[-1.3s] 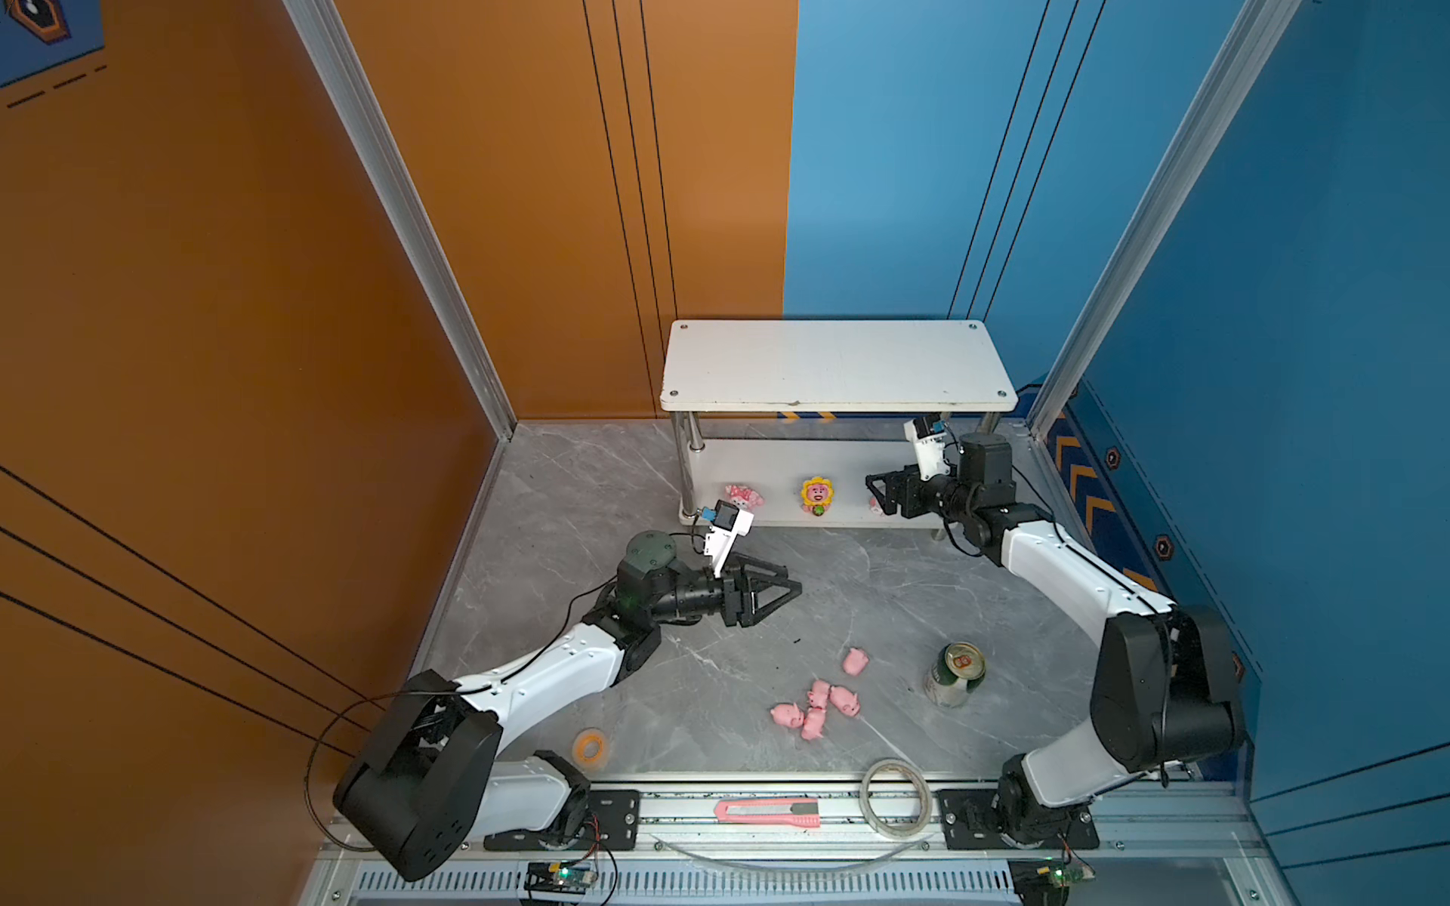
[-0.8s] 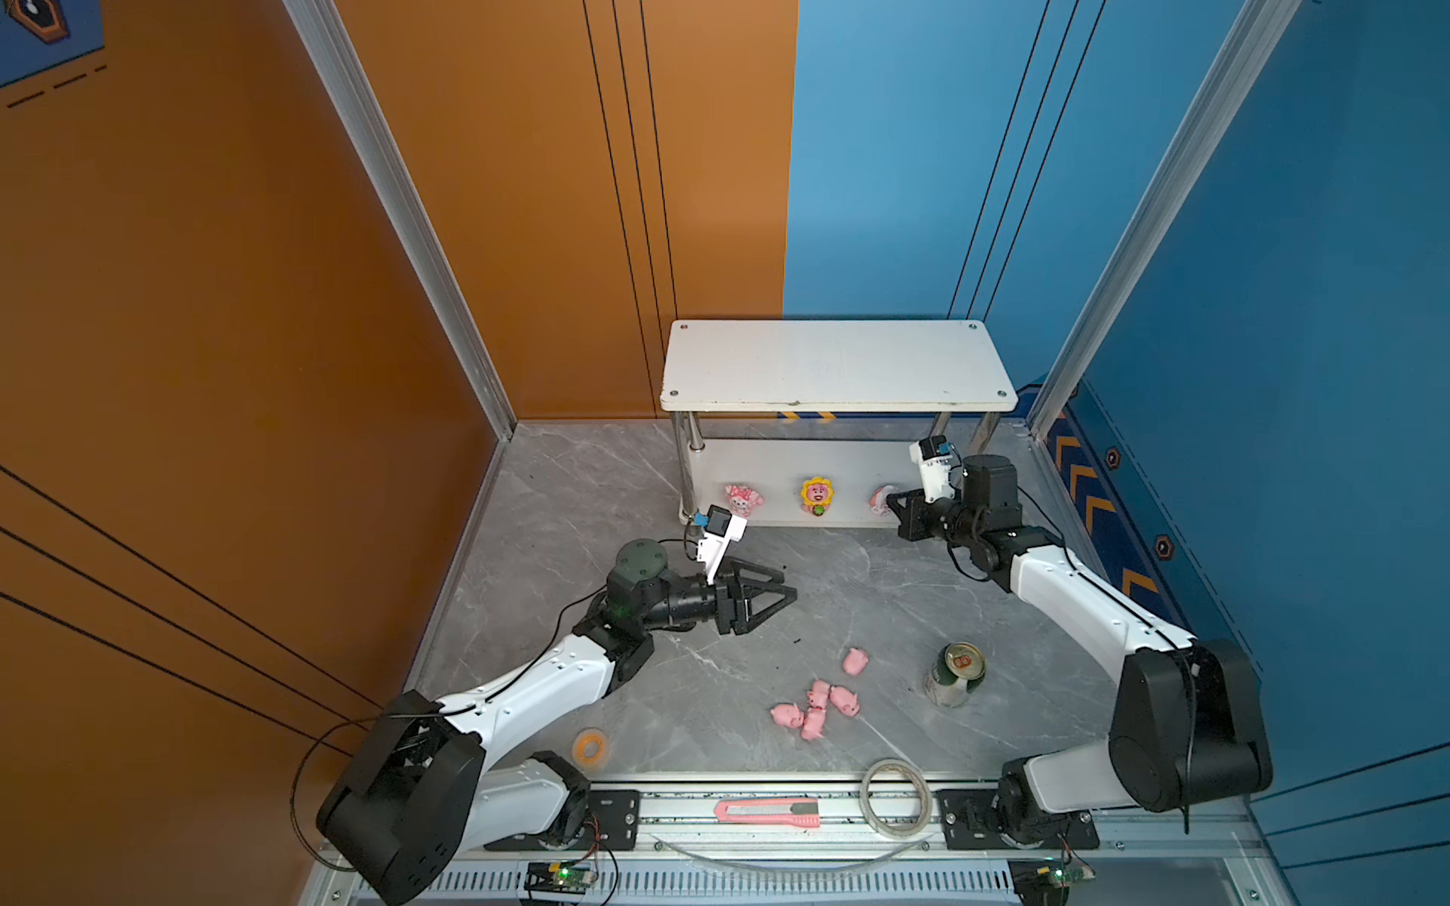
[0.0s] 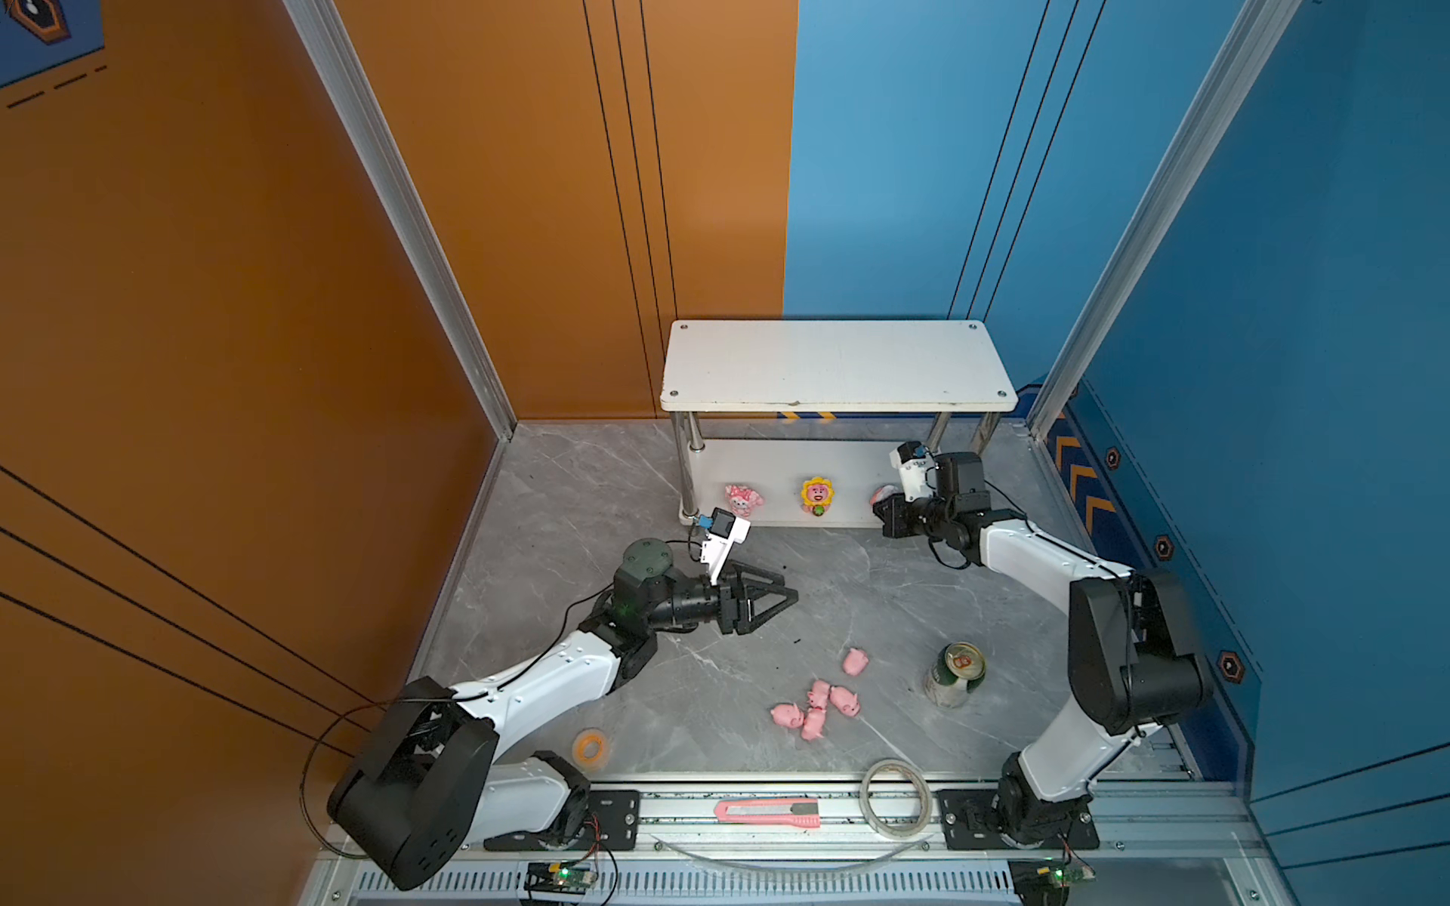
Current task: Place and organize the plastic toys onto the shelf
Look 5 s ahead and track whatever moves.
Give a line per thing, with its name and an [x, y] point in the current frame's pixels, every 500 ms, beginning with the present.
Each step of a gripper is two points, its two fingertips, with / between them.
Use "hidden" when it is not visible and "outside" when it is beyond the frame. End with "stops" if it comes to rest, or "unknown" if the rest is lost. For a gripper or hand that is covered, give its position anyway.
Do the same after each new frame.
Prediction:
robot's left gripper: [784, 582]/[797, 597] [785, 583]/[797, 598] [785, 583]/[797, 598] [789, 600]/[804, 613] [775, 610]/[791, 620] [764, 610]/[781, 619] [765, 606]/[782, 614] stops
robot's right gripper: [874, 508]/[875, 508] [869, 504]/[870, 504] [857, 506]/[858, 506] [852, 616]/[859, 614] [871, 685]/[872, 685] [836, 654]/[837, 653] [848, 617]/[853, 615] [842, 670]/[877, 648] [832, 643]/[860, 629] [836, 657]/[867, 647] [842, 648]/[851, 645]

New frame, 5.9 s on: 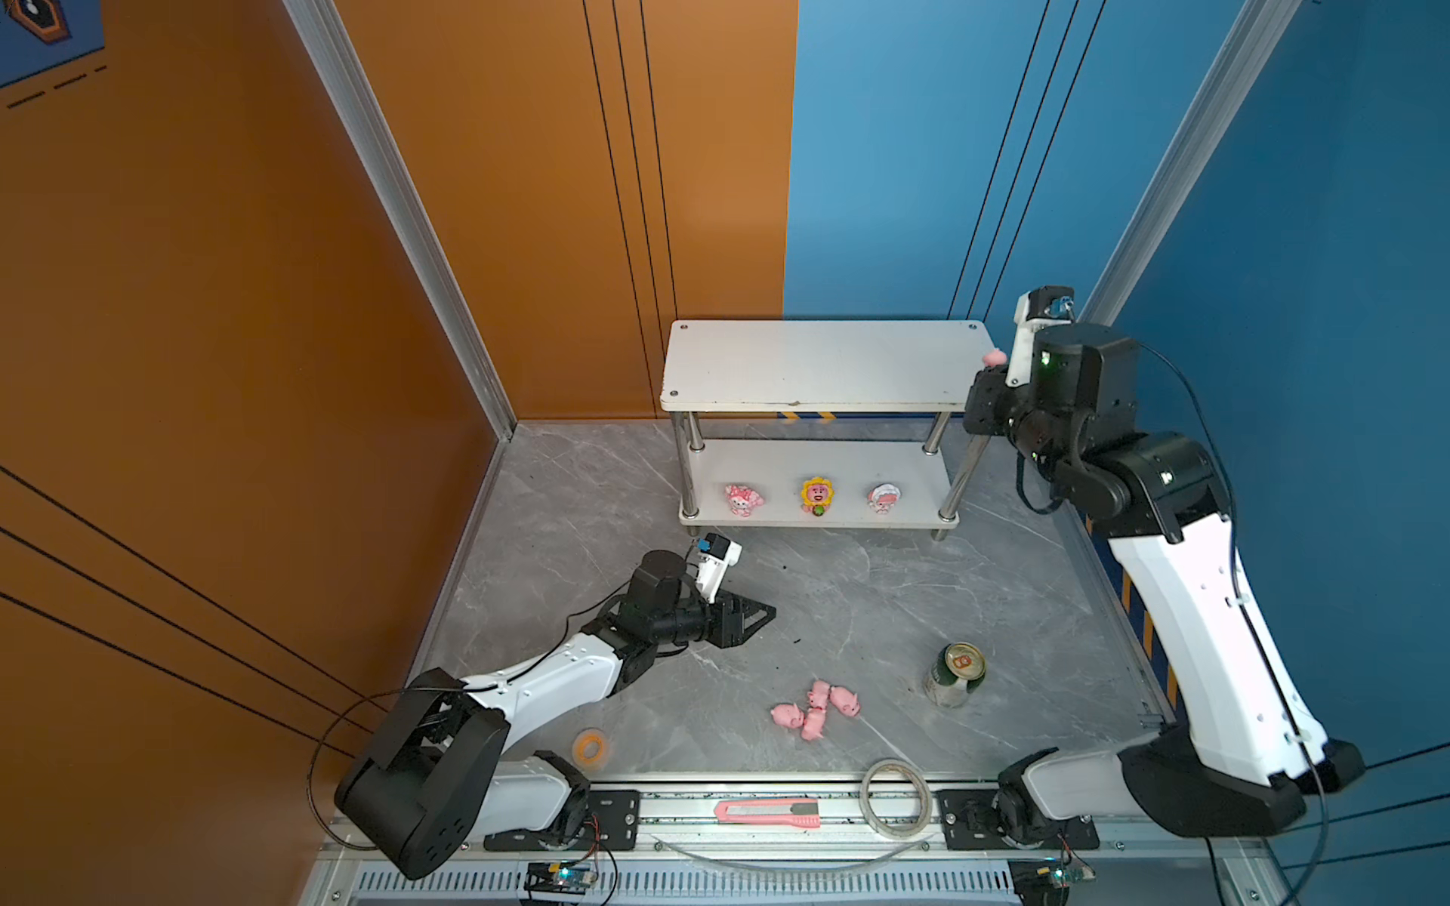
robot's right gripper: [984, 376]/[990, 376] [961, 371]/[967, 372] [968, 379]/[980, 381] [964, 383]/[984, 385] [961, 383]/[988, 387] [951, 382]/[991, 387] [952, 477]/[984, 477] [840, 688]/[874, 665] [828, 715]/[855, 702] [826, 708]/[853, 697] [851, 689]/[861, 686]

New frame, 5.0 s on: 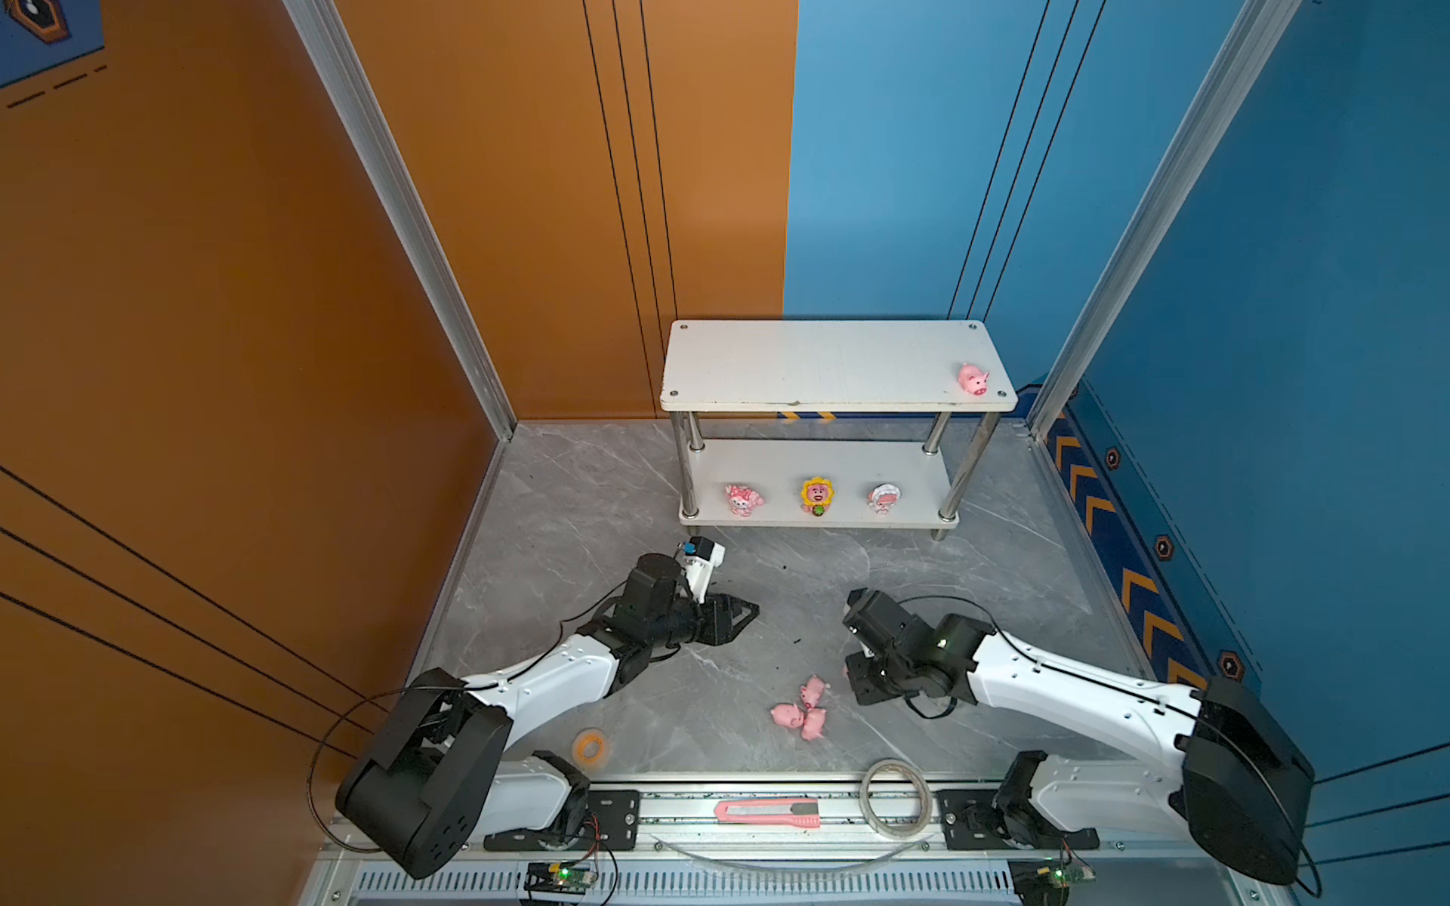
pink toy pig: hidden [938, 405] hidden hidden hidden hidden hidden [906, 383] stops
robot's right gripper: [853, 682]/[863, 680] [931, 421]/[938, 420] [923, 377]/[930, 376] [905, 386]/[916, 385] [902, 387]/[918, 386] [892, 385]/[918, 384] [889, 383]/[928, 382] [885, 537]/[902, 529] [828, 722]/[829, 721] [816, 745]/[817, 744] [788, 683]/[793, 678]

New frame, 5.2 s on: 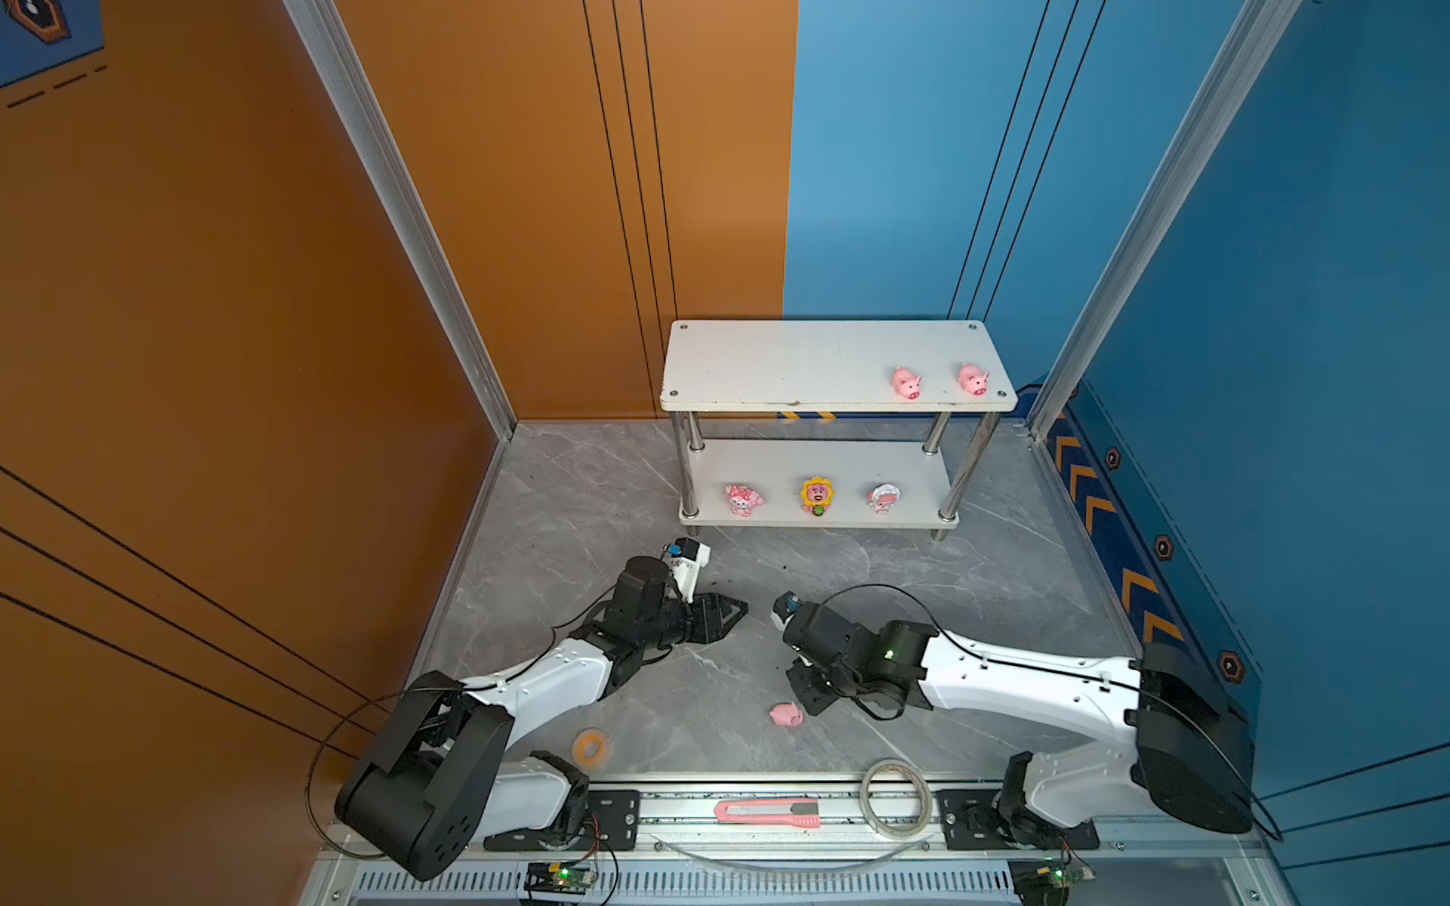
robot's right gripper: [796, 678]/[801, 674] [834, 697]/[835, 697] [766, 653]/[769, 652] [782, 697]/[808, 680] [781, 704]/[804, 687] [785, 674]/[794, 669] [776, 625]/[784, 623] [756, 617]/[784, 612] [757, 618]/[779, 614] [771, 585]/[779, 583] [833, 398]/[844, 398]

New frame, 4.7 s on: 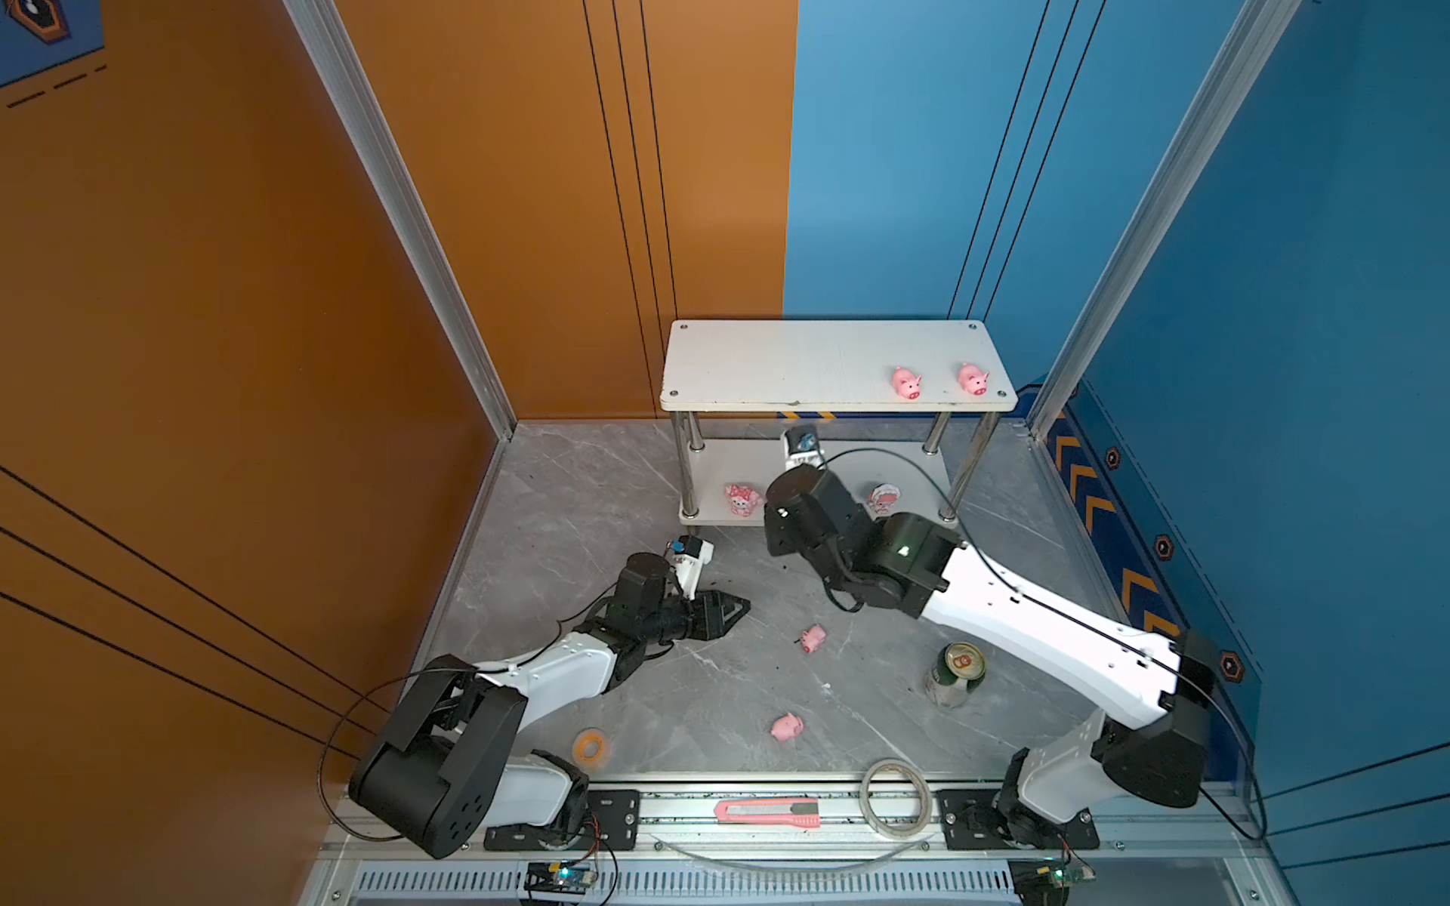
robot's right gripper: [780, 498]/[789, 497] [831, 375]/[842, 374] [826, 382]/[836, 381] [821, 381]/[846, 380] [813, 384]/[850, 383] [843, 434]/[884, 429] [840, 650]/[843, 649] [814, 650]/[815, 650] [811, 640]/[812, 640] [847, 658]/[848, 658] [805, 657]/[842, 654]

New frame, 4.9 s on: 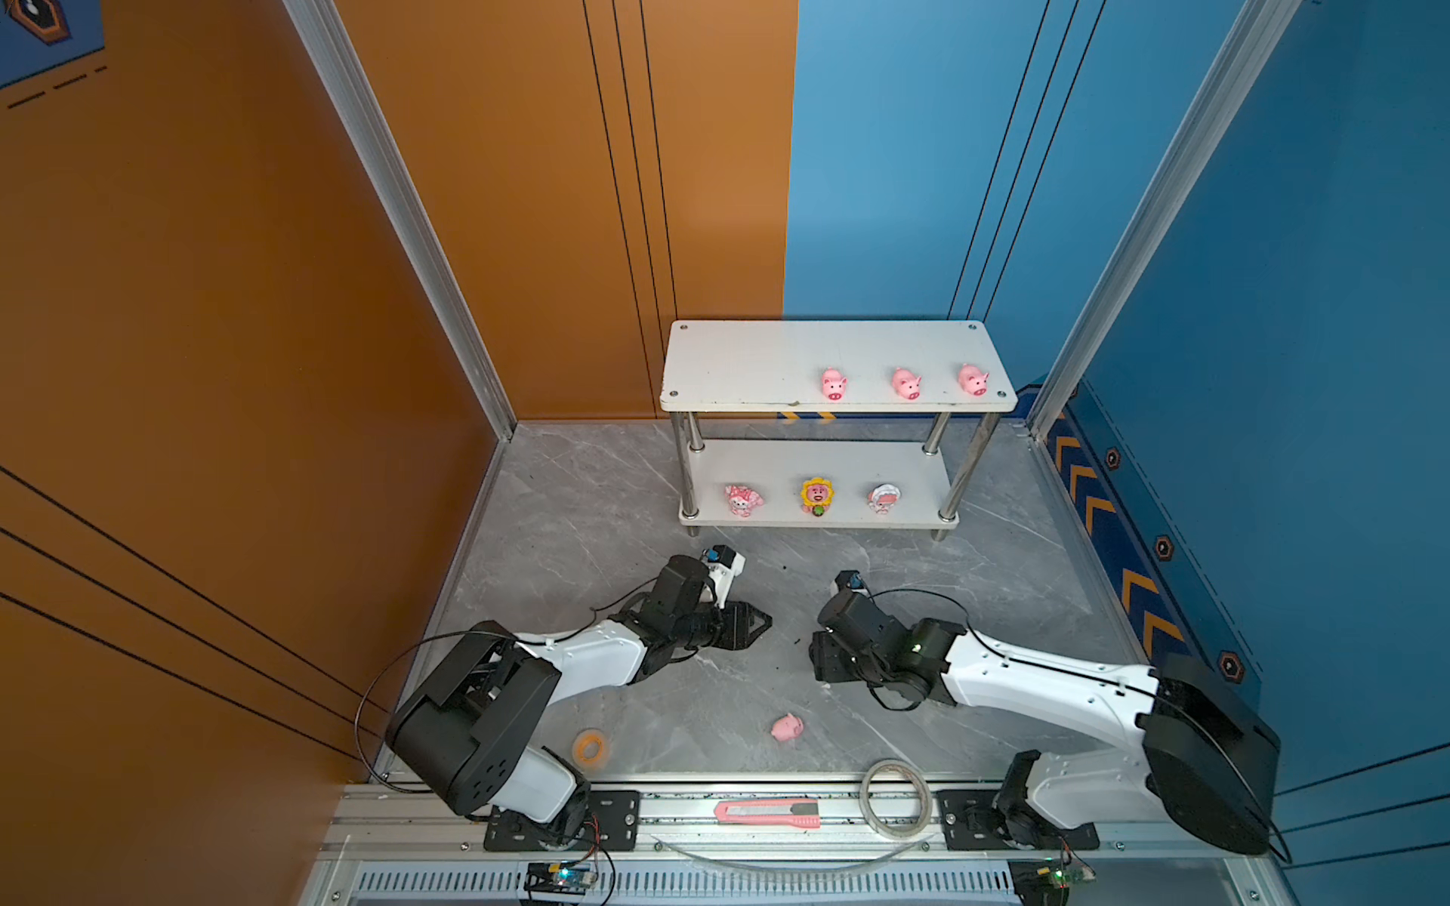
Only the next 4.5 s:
pink toy pig: hidden hidden hidden hidden [802, 351] hidden [775, 374] stops
robot's left gripper: [754, 619]/[771, 622] [750, 616]/[767, 618] [748, 613]/[765, 615] [743, 614]/[760, 616] [735, 611]/[752, 613] [733, 615]/[750, 616] stops
robot's right gripper: [812, 652]/[848, 650] [791, 643]/[816, 639] [796, 634]/[805, 631] [770, 503]/[778, 500] [785, 365]/[793, 363] [764, 383]/[773, 381] [768, 382]/[781, 379] [760, 389]/[781, 384] [750, 391]/[778, 384] [768, 432]/[801, 418]

